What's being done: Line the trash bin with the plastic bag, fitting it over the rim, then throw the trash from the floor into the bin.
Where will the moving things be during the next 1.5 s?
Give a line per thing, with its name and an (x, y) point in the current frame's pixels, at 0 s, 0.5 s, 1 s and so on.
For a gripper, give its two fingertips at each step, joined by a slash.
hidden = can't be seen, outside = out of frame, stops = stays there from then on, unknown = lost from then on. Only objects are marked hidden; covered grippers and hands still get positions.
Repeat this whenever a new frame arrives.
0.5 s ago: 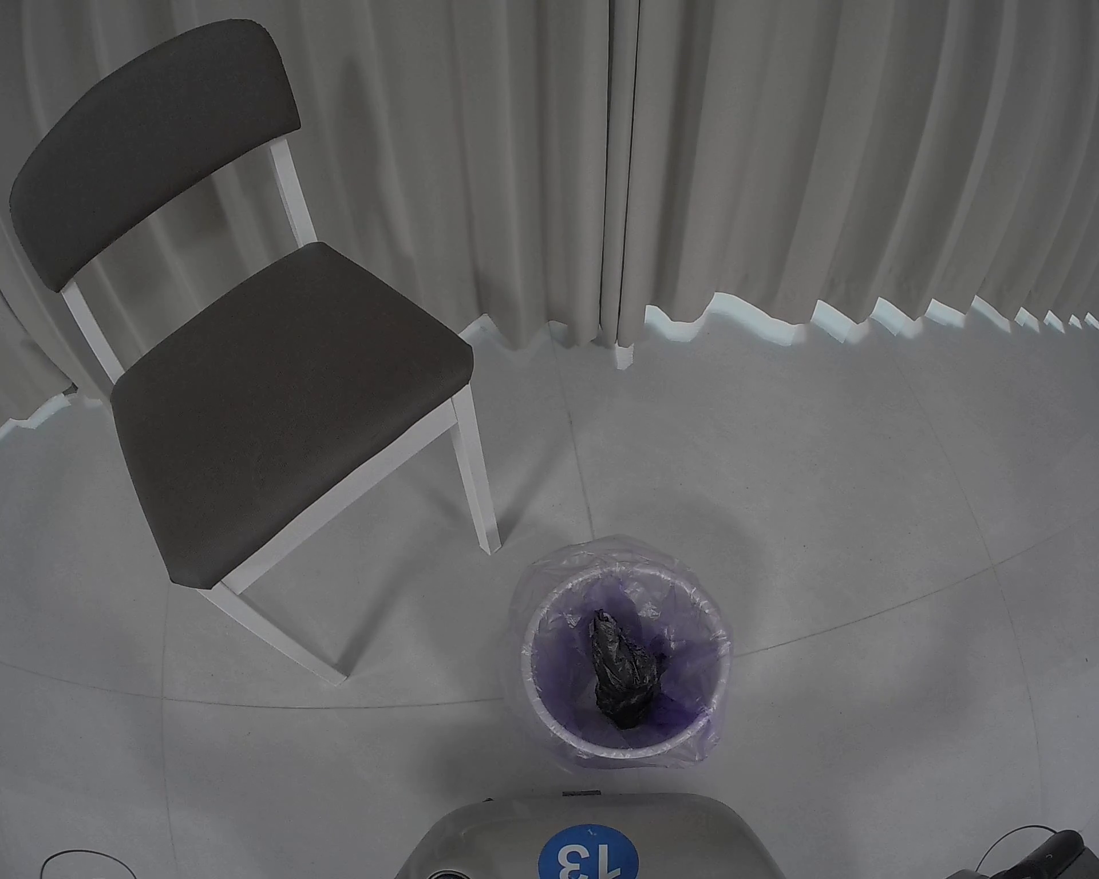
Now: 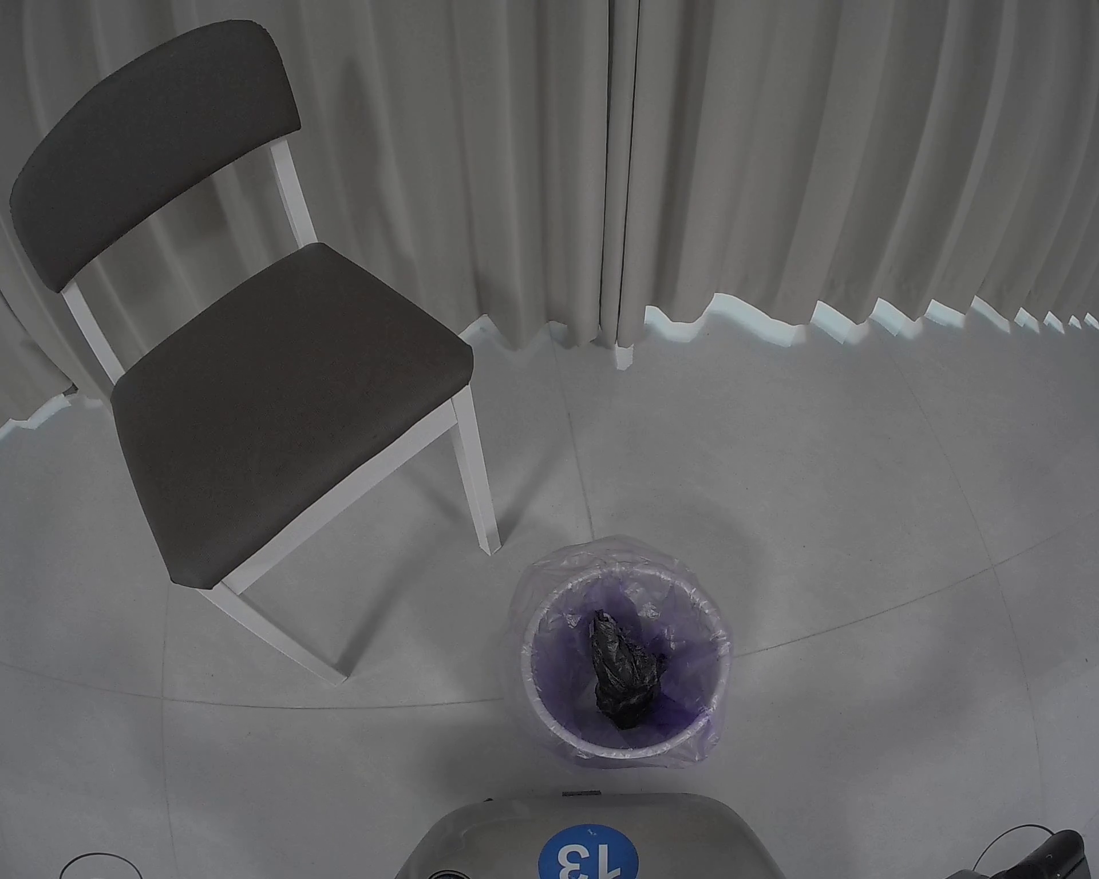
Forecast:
robot's left gripper: outside outside outside (32, 729)/(101, 755)
robot's right gripper: outside outside outside (1094, 692)/outside

